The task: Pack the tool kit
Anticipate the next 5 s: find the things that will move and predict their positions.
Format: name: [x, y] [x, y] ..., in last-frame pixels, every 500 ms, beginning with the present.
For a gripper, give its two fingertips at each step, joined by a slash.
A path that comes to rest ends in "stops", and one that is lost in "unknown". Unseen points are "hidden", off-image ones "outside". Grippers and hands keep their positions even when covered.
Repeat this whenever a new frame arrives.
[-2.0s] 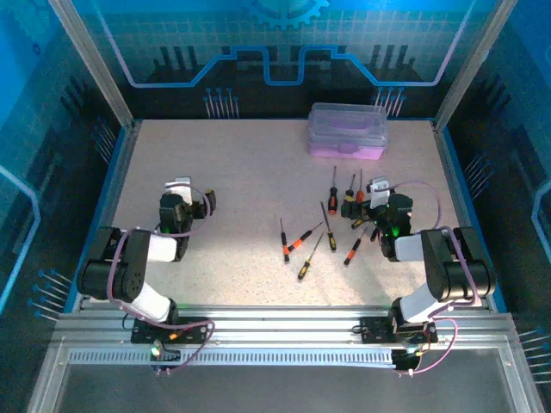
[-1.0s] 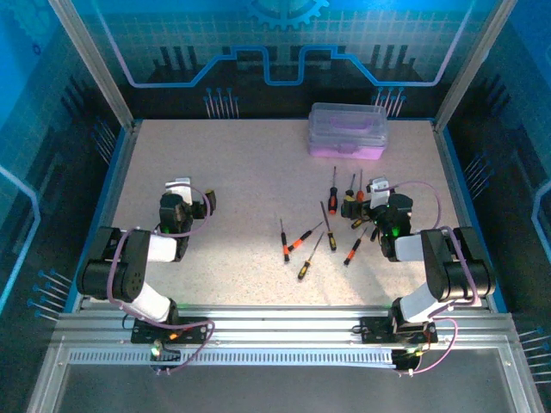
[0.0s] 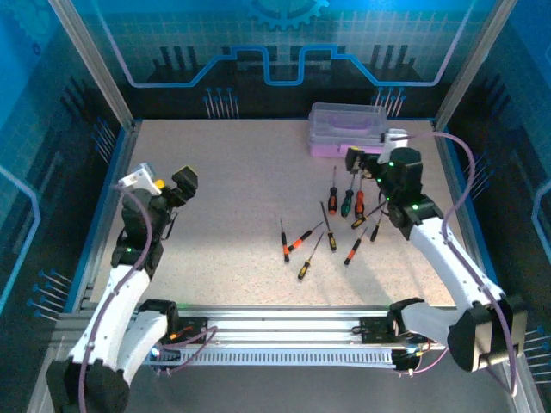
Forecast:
purple toolbox with clear lid: [348, 131] [348, 131] [348, 131] [347, 130] [342, 128] [324, 131] [287, 149] [259, 177] [256, 183] [253, 188] [251, 192]
robot's left gripper: [163, 180]/[187, 168] [182, 213]/[197, 195] [191, 219]/[204, 201] [195, 221]/[207, 204] [195, 222]/[207, 204] [194, 222]/[207, 205] [194, 224]/[207, 206] [194, 224]/[207, 205] [186, 200]/[205, 181] [192, 181]/[216, 169] [221, 181]/[244, 175]
robot's right gripper: [355, 149]/[387, 151] [364, 155]/[387, 172] [367, 128]/[382, 153] [357, 124]/[368, 146] [353, 122]/[365, 141] [338, 122]/[354, 137] [296, 138]/[316, 143] [262, 174]/[282, 170] [258, 173]/[277, 170] [285, 170]/[305, 175] [294, 187]/[305, 192]

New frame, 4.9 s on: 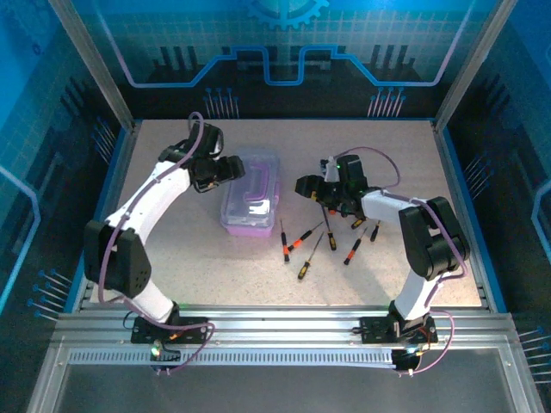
purple toolbox with clear lid: [251, 192] [251, 192] [250, 192] [250, 192] [252, 192] [252, 192] [249, 189] [247, 186] [247, 185] [248, 184] [249, 181]
robot's left gripper: [215, 179]/[238, 172] [230, 181]/[253, 179] [228, 181]/[252, 181] [225, 180]/[251, 182] [224, 179]/[254, 181] [226, 186]/[254, 188] [226, 185]/[248, 184] [224, 184]/[245, 182] [224, 184]/[245, 182] [224, 183]/[245, 181] [228, 180]/[249, 179]
robot's right gripper: [295, 188]/[306, 193] [290, 185]/[300, 190] [286, 188]/[296, 193] [286, 188]/[296, 194] [286, 188]/[296, 194] [284, 187]/[294, 193] [280, 187]/[288, 194] [274, 182]/[281, 191] [270, 180]/[275, 189] [272, 176]/[275, 187] [279, 175]/[281, 187]

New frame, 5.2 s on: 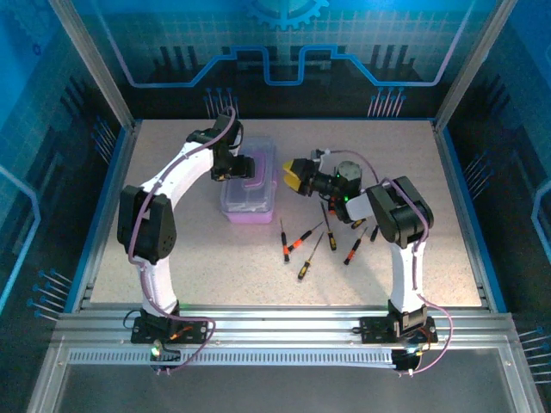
purple toolbox with clear lid: [249, 180] [248, 180] [249, 180] [250, 180] [251, 180] [252, 179] [254, 178] [257, 176] [261, 174] [264, 171] [266, 169]
robot's left gripper: [226, 176]/[247, 176] [226, 176]/[247, 176] [229, 176]/[249, 176] [229, 176]/[249, 176] [229, 176]/[249, 177] [229, 177]/[250, 179] [231, 175]/[251, 176] [232, 173]/[252, 173] [235, 172]/[255, 170] [239, 169]/[256, 163] [241, 169]/[255, 161]
robot's right gripper: [284, 167]/[284, 177] [284, 167]/[286, 177] [277, 171]/[279, 182] [275, 175]/[277, 186] [275, 175]/[276, 186] [278, 173]/[279, 185] [292, 147]/[290, 155] [302, 157]/[302, 165] [299, 169]/[307, 175] [285, 163]/[295, 167] [274, 164]/[284, 169]

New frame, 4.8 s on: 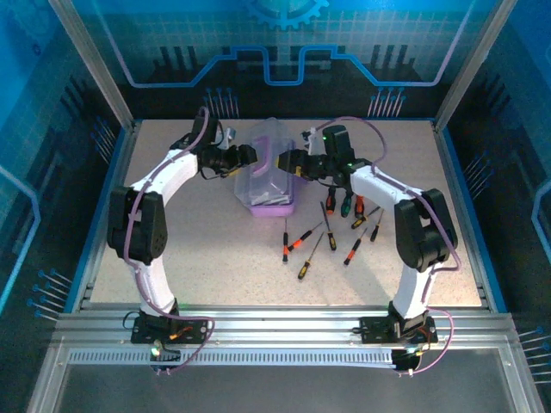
robot's left gripper: [241, 169]/[256, 161] [240, 170]/[254, 161] [229, 169]/[248, 155] [218, 192]/[229, 172] [210, 183]/[218, 162] [207, 180]/[216, 160] [205, 173]/[216, 153] [209, 156]/[234, 143] [214, 156]/[246, 156] [215, 167]/[240, 167] [210, 173]/[231, 167]
robot's right gripper: [276, 164]/[287, 169] [272, 162]/[281, 166] [268, 160]/[276, 164] [255, 156]/[265, 159] [240, 155]/[251, 157] [233, 152]/[244, 154] [238, 153]/[251, 153] [285, 152]/[301, 155] [293, 175]/[310, 178] [291, 185]/[303, 187] [292, 183]/[297, 184]

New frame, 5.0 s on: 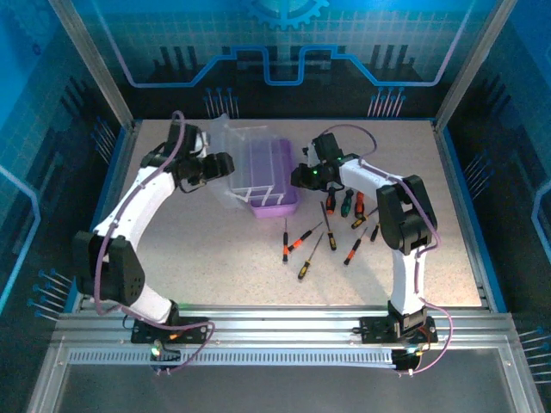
robot's left gripper: [210, 174]/[230, 167] [206, 182]/[220, 171] [203, 182]/[216, 169] [193, 185]/[210, 165] [187, 176]/[205, 156] [209, 162]/[225, 145] [253, 174]/[267, 161] [267, 179]/[280, 169] stops
robot's right gripper: [292, 183]/[297, 184] [302, 180]/[306, 181] [307, 185]/[311, 186] [304, 178]/[312, 181] [305, 170]/[316, 172] [331, 187]/[347, 189] [347, 194]/[356, 195] [343, 200]/[353, 200] [342, 202]/[351, 203] [338, 202]/[348, 203] [340, 201]/[346, 202]

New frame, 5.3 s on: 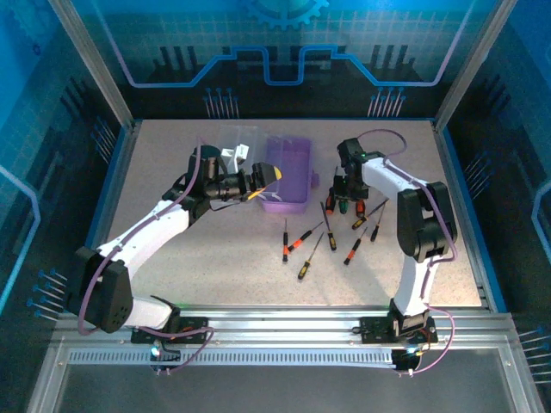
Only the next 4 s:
green-handled screwdriver: [343, 194] [327, 179] [297, 172] [288, 175] [283, 175] [278, 174] [272, 174] [276, 176] [281, 177]
robot's left gripper: [265, 186]/[280, 176] [248, 180]/[264, 167] [236, 177]/[253, 162] [234, 176]/[251, 161] [233, 175]/[249, 160] [233, 175]/[249, 160] [233, 175]/[249, 160] [240, 177]/[256, 162] [281, 198]/[296, 189]
robot's right gripper: [341, 197]/[347, 198] [322, 180]/[329, 180] [289, 171]/[294, 172] [284, 177]/[290, 178] [282, 180]/[291, 181] [286, 179]/[290, 180] [291, 170]/[291, 170] [336, 173]/[343, 174] [350, 200]/[362, 203]

